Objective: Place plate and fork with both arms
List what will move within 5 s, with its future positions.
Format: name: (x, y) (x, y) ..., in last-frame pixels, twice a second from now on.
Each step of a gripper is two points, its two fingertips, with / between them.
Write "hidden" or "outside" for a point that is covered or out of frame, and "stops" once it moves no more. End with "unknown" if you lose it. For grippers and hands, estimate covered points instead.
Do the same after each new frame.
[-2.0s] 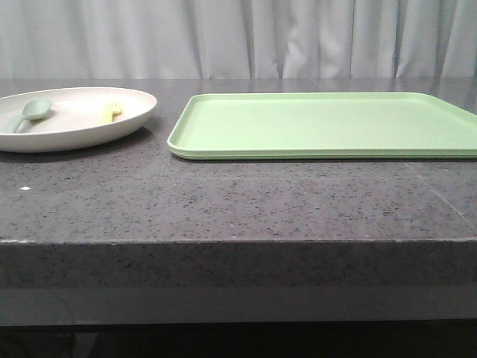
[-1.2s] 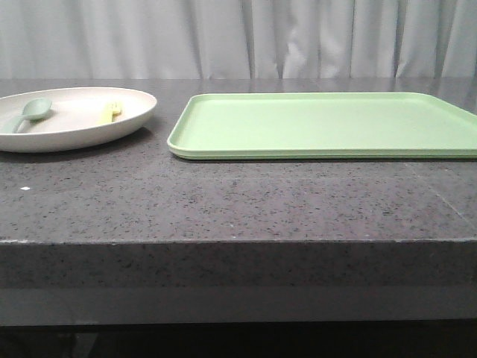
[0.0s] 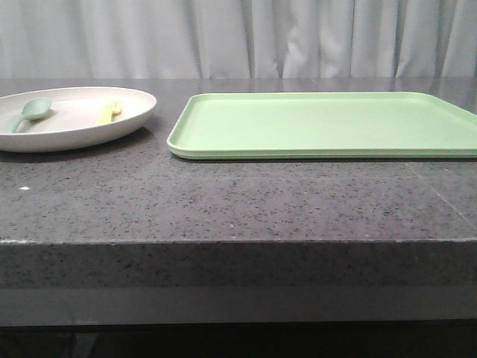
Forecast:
cream round plate: (64, 119) (64, 119) (64, 119) (64, 119) (64, 119) (64, 119) (64, 119) (64, 119) (64, 119) (65, 115) (89, 86)
yellow plastic fork: (108, 114) (108, 114) (108, 114) (108, 114) (108, 114) (108, 114) (108, 114) (108, 114) (108, 114) (108, 110) (135, 82)
pale green spoon: (26, 116) (26, 116) (26, 116) (26, 116) (26, 116) (26, 116) (26, 116) (26, 116) (26, 116) (27, 111) (52, 81)

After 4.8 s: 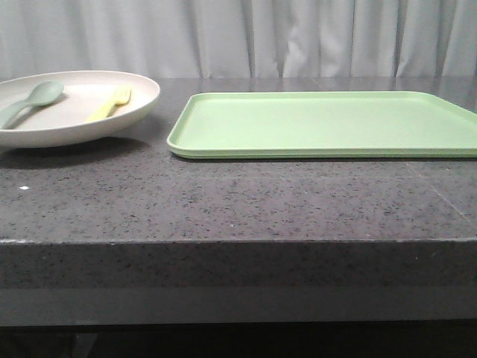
cream round plate: (66, 109) (119, 57) (186, 23) (291, 59) (335, 101) (335, 108) stops
yellow plastic fork: (109, 105) (169, 52) (237, 19) (327, 60) (366, 103) (366, 110) stops
pale green spoon: (28, 104) (84, 53) (151, 19) (252, 53) (290, 94) (291, 100) (290, 103) stops
robot's left gripper: outside outside (112, 26)/(114, 24) (207, 60)/(209, 59) (248, 100)/(250, 99) (249, 105)/(251, 103) (239, 105)/(262, 91) outside outside outside outside

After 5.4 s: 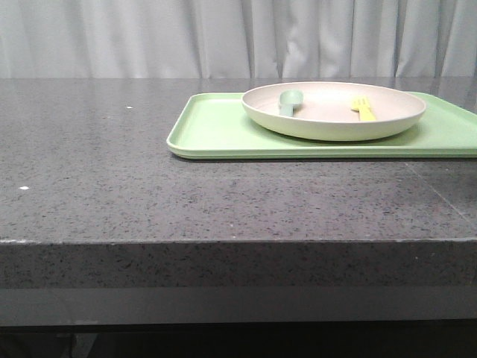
yellow plastic fork: (365, 111) (365, 111) (365, 111) (365, 111) (363, 113) (378, 91) (428, 21) (465, 55) (458, 93) (452, 125) (452, 125)
robot's right gripper: outside (375, 35)/(423, 36) (357, 66)/(398, 68) (355, 105)/(383, 106) (358, 108)/(374, 109) (364, 87)/(377, 88) outside (469, 61)/outside (445, 118)/(459, 120) (439, 102)/(469, 105) outside

